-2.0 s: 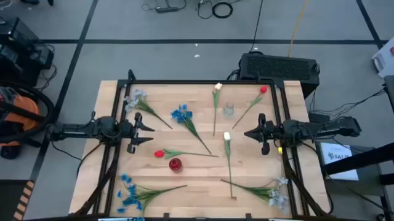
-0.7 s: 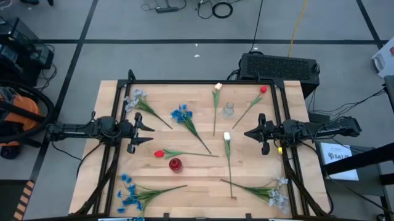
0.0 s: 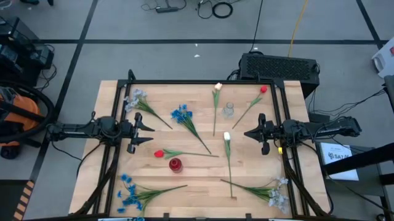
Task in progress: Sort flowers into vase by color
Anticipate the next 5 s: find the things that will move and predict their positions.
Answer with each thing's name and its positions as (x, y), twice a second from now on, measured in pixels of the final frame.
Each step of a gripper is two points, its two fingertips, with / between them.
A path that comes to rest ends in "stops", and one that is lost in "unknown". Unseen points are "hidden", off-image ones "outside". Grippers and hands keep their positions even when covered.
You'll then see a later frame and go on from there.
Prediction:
red tulip: (177, 154) (177, 154) (177, 154) (177, 154) (177, 154) (177, 154) (177, 154) (182, 143) (187, 131) (187, 133) (177, 148)
robot's right gripper: (244, 134)/(244, 134) (244, 135)/(244, 135) (239, 122)/(239, 122) (223, 132)/(223, 132) (204, 141)/(204, 140) (198, 156)/(198, 151) (195, 156)/(194, 155) (201, 145)/(201, 145) (209, 137)/(209, 137) (192, 144)/(192, 144) (175, 157)/(175, 157)

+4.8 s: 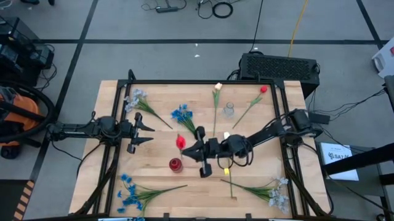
red tulip: (181, 145) (170, 151) (164, 152) (164, 151) (163, 153) (161, 155) (158, 157) (158, 160) (155, 154) stops
robot's right gripper: (180, 152)/(180, 152) (171, 158)/(171, 158) (170, 153)/(170, 153) (169, 154)/(169, 154) (171, 154)/(171, 154) (169, 157)/(169, 157) (169, 158)/(169, 158) (169, 160)/(169, 157) (177, 155)/(176, 150) (217, 139)/(217, 137) (242, 138)/(242, 137)

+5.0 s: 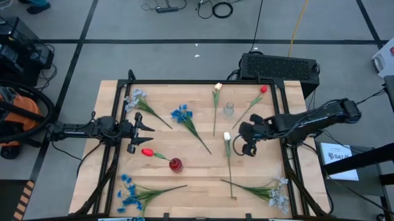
white tulip: (228, 156) (228, 156) (228, 156) (228, 156) (233, 135) (238, 114) (241, 91) (240, 78) (236, 82) (232, 85) (229, 87)
robot's left gripper: (155, 131)/(153, 139) (155, 131)/(153, 139) (154, 131)/(153, 139) (155, 127)/(154, 132) (154, 120)/(154, 125) (153, 118)/(154, 123) (150, 106)/(154, 111) (154, 103)/(159, 107) stops
robot's right gripper: (242, 138)/(242, 137) (243, 136)/(243, 136) (231, 139)/(231, 138) (225, 145)/(229, 144) (229, 146)/(230, 146) (233, 115)/(233, 115) (244, 82)/(244, 82) (244, 66)/(244, 66) (236, 75)/(236, 75) (231, 84)/(231, 84) (233, 85)/(234, 80)

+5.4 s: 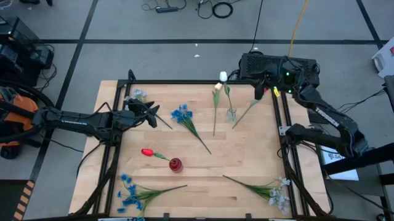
bright blue flower bunch: (187, 122) (187, 122) (187, 122) (187, 122) (187, 122) (187, 122) (187, 122) (187, 122) (185, 115) (180, 99) (177, 88)
robot's left gripper: (154, 102)/(159, 105) (153, 100)/(158, 103) (155, 106)/(160, 108) (156, 112)/(161, 114) (169, 103)/(175, 105) (186, 116)/(192, 115) (188, 131)/(194, 129) (188, 130)/(194, 128) (189, 126)/(191, 125) (183, 112)/(184, 112) (172, 98)/(172, 98)
robot's right gripper: (245, 79)/(248, 74) (261, 91)/(262, 90) (264, 92)/(264, 92) (266, 91)/(266, 91) (266, 91)/(266, 91) (268, 95)/(268, 95) stops

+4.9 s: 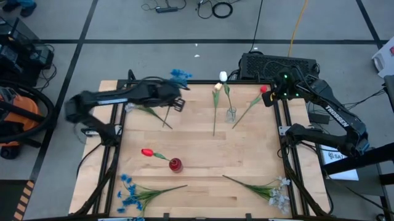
bright blue flower bunch: (177, 87) (175, 97) (170, 114) (170, 119) (170, 127) (169, 134) (170, 136) (171, 138) (168, 138) stops
red vase: (175, 165) (175, 165) (175, 165) (175, 165) (175, 165) (175, 164) (173, 160) (172, 156) (170, 155) stops
robot's left gripper: (172, 97)/(173, 97) (178, 110)/(178, 110) (176, 127)/(176, 128) (176, 132)/(176, 133) (175, 139)/(175, 139) (174, 148)/(173, 148) (173, 149)/(173, 149) (173, 146)/(173, 147) (173, 144)/(172, 147) (169, 144)/(167, 151) (155, 139)/(153, 147)

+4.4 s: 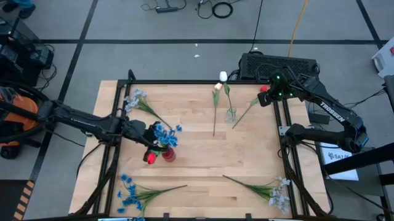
pale blue flower bunch: (142, 104) (142, 104) (142, 104) (142, 104) (142, 104) (142, 104) (142, 104) (142, 106) (144, 104) (151, 82) (167, 55)
robot's left gripper: (170, 144)/(169, 151) (157, 141)/(155, 149) (147, 120)/(150, 126) (144, 106)/(150, 108) (155, 106)/(161, 106) (151, 102)/(158, 102) (144, 105)/(151, 103) (146, 111)/(152, 109) (147, 112)/(151, 110) (157, 92)/(157, 92) (169, 58)/(169, 58)
robot's right gripper: (265, 96)/(265, 96) (265, 96)/(265, 96) (265, 96)/(265, 96) (265, 96)/(265, 96) (262, 91)/(262, 91) (257, 80)/(257, 80) (256, 79)/(256, 79) (256, 79)/(256, 79) (256, 79)/(256, 79) (256, 79)/(256, 79) (259, 83)/(259, 83)

